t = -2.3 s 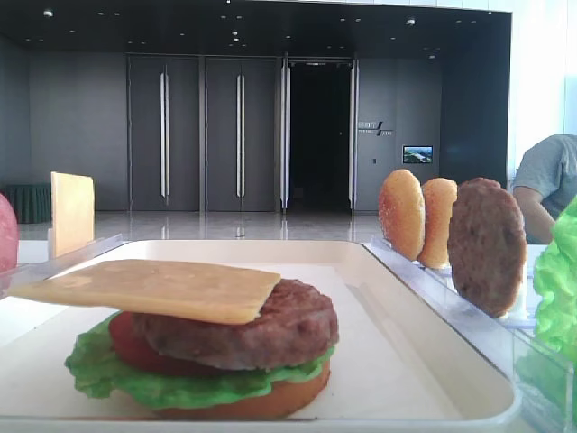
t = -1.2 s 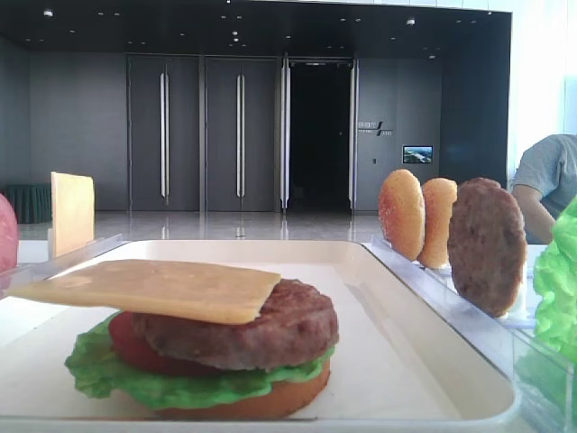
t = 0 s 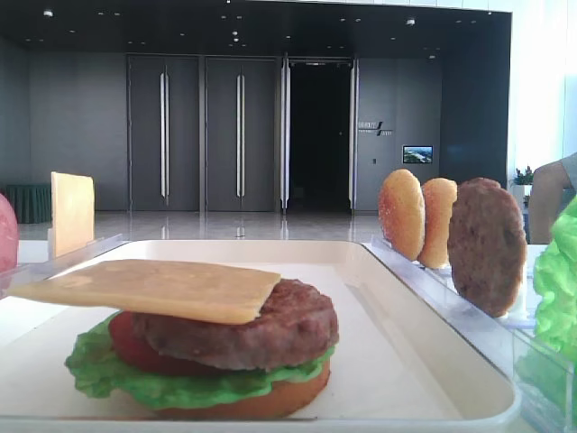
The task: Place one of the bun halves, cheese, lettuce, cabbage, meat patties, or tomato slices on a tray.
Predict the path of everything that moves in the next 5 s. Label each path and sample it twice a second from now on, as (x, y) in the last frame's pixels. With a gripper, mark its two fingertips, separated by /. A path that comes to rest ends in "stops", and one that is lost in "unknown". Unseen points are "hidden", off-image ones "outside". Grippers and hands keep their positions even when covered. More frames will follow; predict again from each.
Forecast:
robot's right gripper: outside outside outside outside (560, 51)/outside (401, 59)/(465, 62) (354, 102)/(415, 105) (401, 106)/(462, 109) (382, 126)/(441, 132) (367, 156)/(423, 162) (368, 158)/(421, 165)

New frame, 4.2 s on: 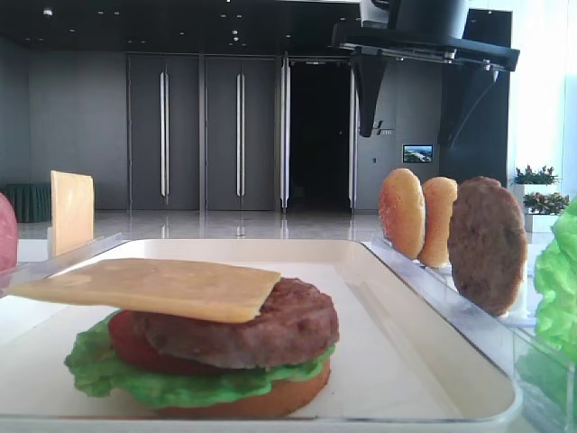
sesame top bun half: (401, 215) (401, 215) (401, 215) (401, 215) (401, 215) (401, 215) (400, 214) (399, 214) (399, 213) (392, 192) (388, 128)
robot's right gripper: (375, 144)/(432, 150) (365, 159)/(418, 166) (368, 158)/(421, 164) (363, 157)/(417, 165) (359, 181)/(412, 188) (361, 184)/(410, 191) (375, 186)/(406, 190) (377, 197)/(408, 200) (385, 198)/(405, 199) (379, 176)/(397, 177) (373, 108)/(391, 111)

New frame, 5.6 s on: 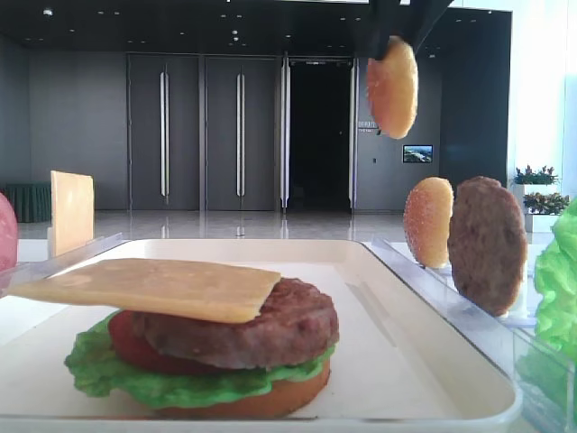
sesame top bun half: (392, 88) (476, 48) (573, 20) hidden (575, 2) hidden (200, 18) (154, 48) (146, 87) (149, 126) (158, 168)
robot's right gripper: (380, 64)/(399, 67) (467, 19)/(491, 22) outside outside outside outside outside outside/(195, 31) (164, 44)/(182, 92) (163, 58)/(180, 106) (184, 116)/(203, 159)

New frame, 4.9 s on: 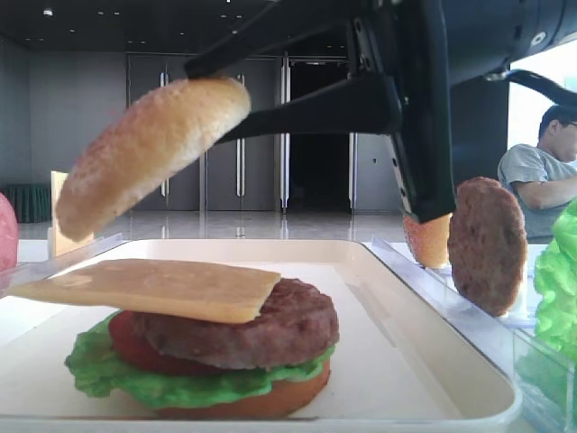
sesame top bun half: (152, 156) (177, 207) (182, 219) (183, 222) (188, 227) (203, 242) (219, 255) (232, 259) stops
yellow cheese slice: (153, 290) (150, 288) (149, 288) (149, 291) (148, 292) (147, 292) (153, 293) (168, 295) stops
brown meat patty: (235, 322) (235, 322) (236, 322) (238, 323) (239, 323) (239, 324) (244, 325) (253, 327) stops
red tomato slice: (185, 341) (185, 341) (186, 342) (188, 344) (188, 344) (188, 343) (191, 343) (198, 345) stops
green lettuce leaf: (197, 361) (197, 361) (197, 361) (199, 363) (200, 364) (200, 363) (202, 364) (208, 365) stops
robot's right gripper: (177, 99)/(196, 143) (199, 152)/(220, 191) (202, 157)/(223, 196) (203, 159)/(225, 198) (205, 165)/(227, 204) (206, 169)/(254, 245) (212, 188)/(295, 302) (266, 138)/(353, 232) (322, 40)/(400, 101) (448, 42)/(517, 48) (562, 98)/outside

